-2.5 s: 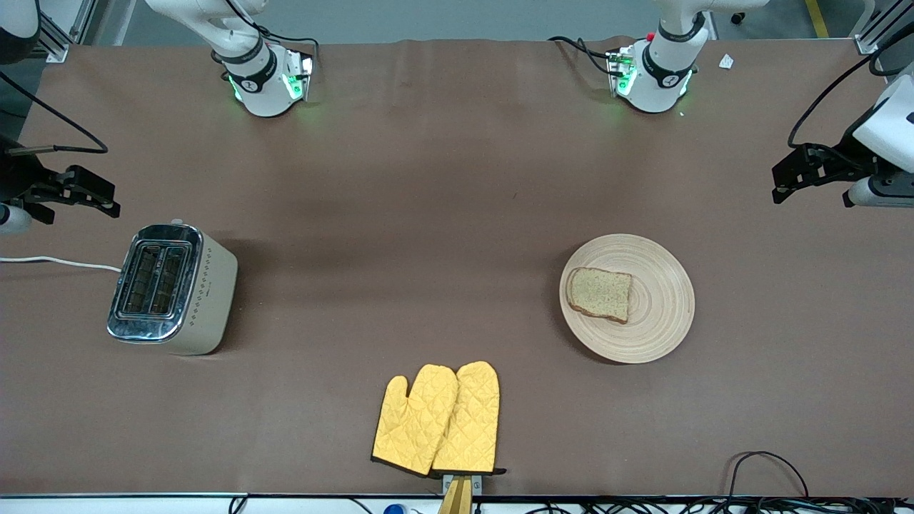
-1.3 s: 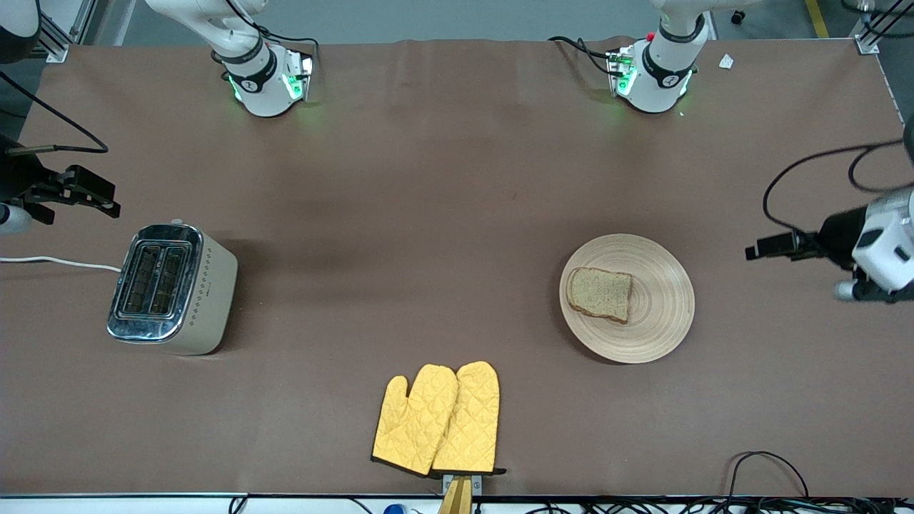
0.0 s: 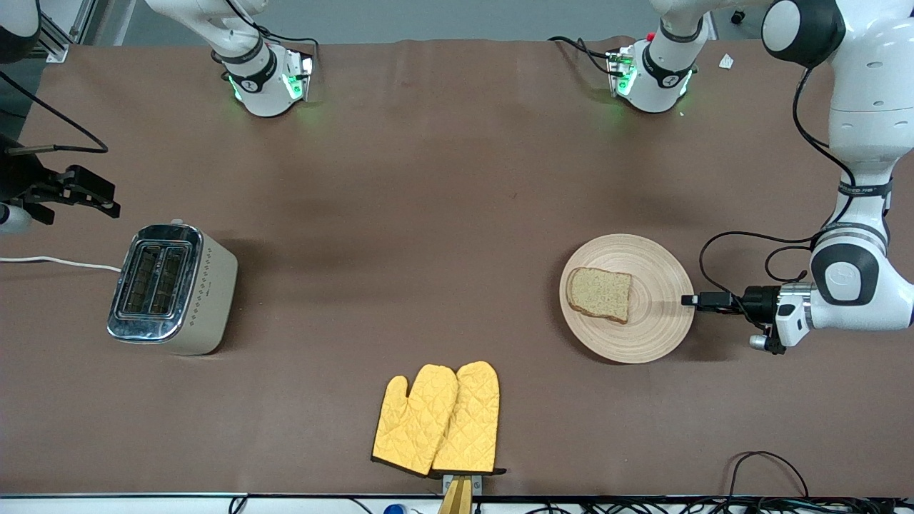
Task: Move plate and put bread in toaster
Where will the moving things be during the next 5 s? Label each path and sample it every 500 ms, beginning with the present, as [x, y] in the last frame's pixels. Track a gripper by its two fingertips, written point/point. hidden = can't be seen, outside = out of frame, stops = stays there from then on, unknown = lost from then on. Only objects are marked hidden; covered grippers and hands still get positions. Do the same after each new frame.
round wooden plate: [627, 298] [616, 297] [604, 296] [575, 294] [487, 290] [400, 285] [364, 283] stops
slice of bread: [600, 294] [589, 292] [578, 290] [549, 288] [463, 285] [376, 282] [342, 282] stops
robot's left gripper: [683, 300]/[698, 305] [676, 298]/[686, 304] [677, 300]/[678, 302] [633, 303]/[634, 304] [526, 307]/[527, 308] [432, 287]/[434, 288] [411, 281]/[414, 281] [410, 289]/[426, 295] [484, 322]/[510, 330] [601, 309]/[634, 324] [700, 262]/[746, 279]
robot's right gripper: [57, 219]/[117, 213] [57, 219]/[117, 213] [57, 219]/[117, 213] [57, 219]/[117, 213] [56, 219]/[117, 213] [55, 219]/[115, 213] [64, 218]/[122, 212] [108, 236]/[161, 232] [168, 257]/[216, 256] [235, 261]/[279, 261] [263, 265]/[303, 269]

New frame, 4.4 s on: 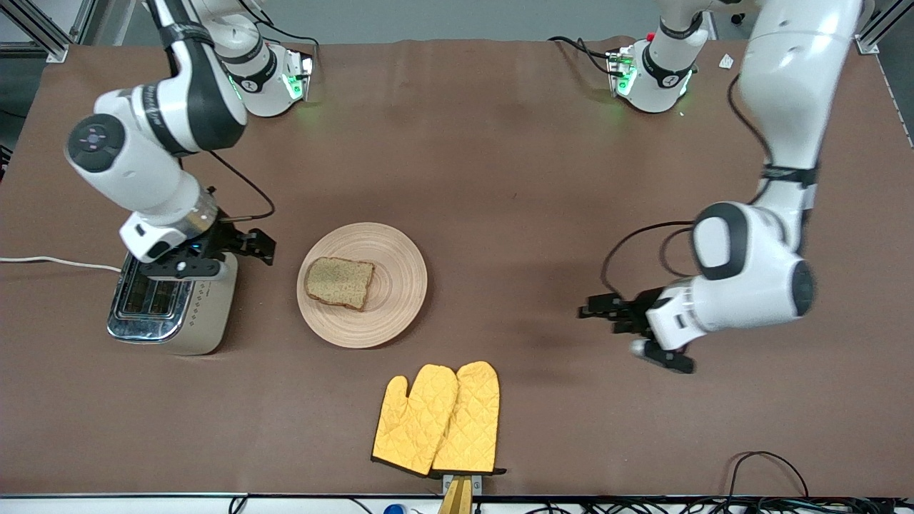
robot's left gripper: [579, 313]/[611, 327] [689, 272]/[733, 289] [756, 226]/[819, 236] [780, 207]/[846, 210] [785, 207]/[848, 209] [801, 216]/[864, 217] [786, 214]/[849, 218] [783, 214]/[846, 218] [778, 214]/[841, 218] [766, 209]/[831, 214] [767, 209]/[831, 214]
robot's right gripper: [225, 262]/[269, 261] [258, 265]/[299, 267] [281, 269]/[319, 274] [292, 271]/[317, 276] [297, 272]/[316, 275] [299, 271]/[317, 274] [302, 270]/[319, 274] [306, 270]/[321, 273] [310, 269]/[324, 273] [314, 271]/[319, 272] [312, 267]/[313, 267]

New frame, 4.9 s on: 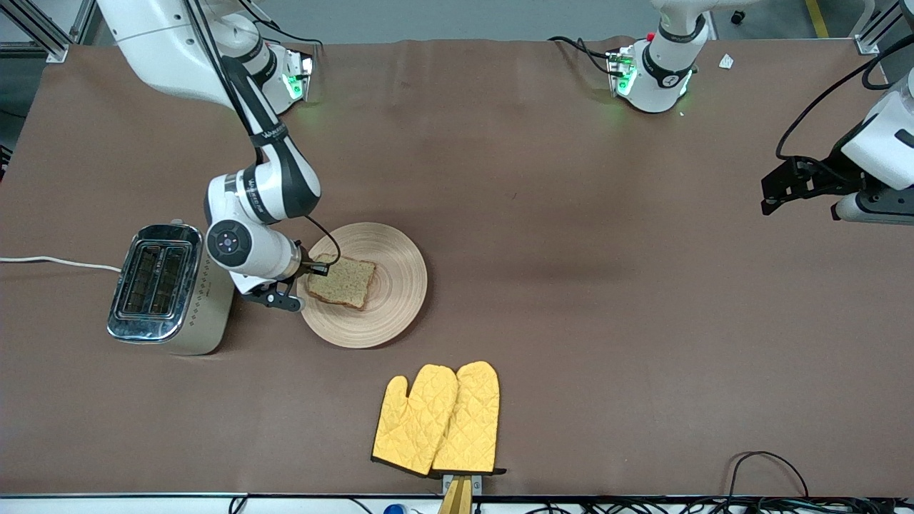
slice of bread: [341, 281] [315, 272] [271, 267] [198, 264] [153, 263] [144, 264] [141, 266] [139, 268] [139, 270] hidden hidden
robot's right gripper: [314, 268]/[315, 268] [293, 261]/[295, 261] [245, 246]/[247, 246] [175, 244]/[177, 245] [134, 239]/[136, 239] [114, 242]/[116, 242] [121, 251]/[123, 252] [118, 256]/[120, 256] [118, 256]/[120, 257] [108, 259]/[110, 259] [131, 272]/[135, 273]

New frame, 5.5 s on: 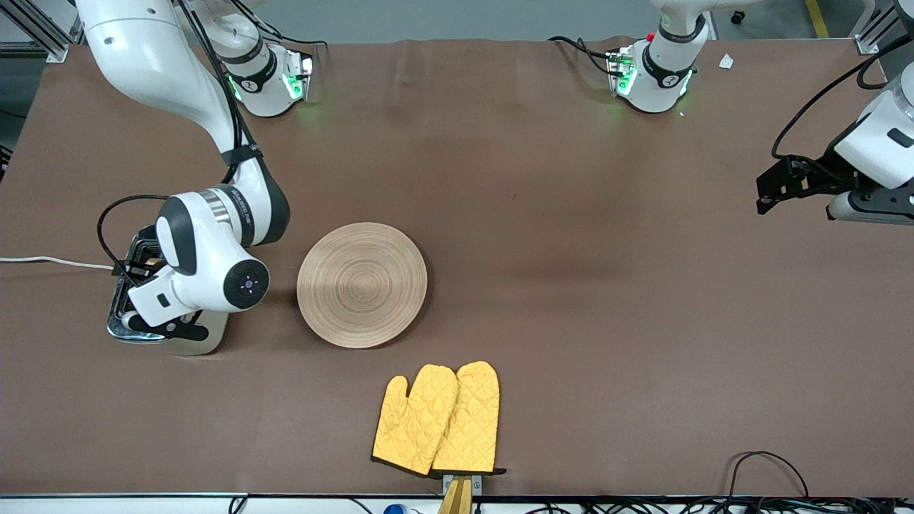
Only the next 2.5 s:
robot's right gripper: [124, 272]/[163, 281] [134, 248]/[192, 265] [97, 240]/[161, 254] [64, 217]/[126, 223] [37, 206]/[98, 205] [18, 203]/[79, 200]

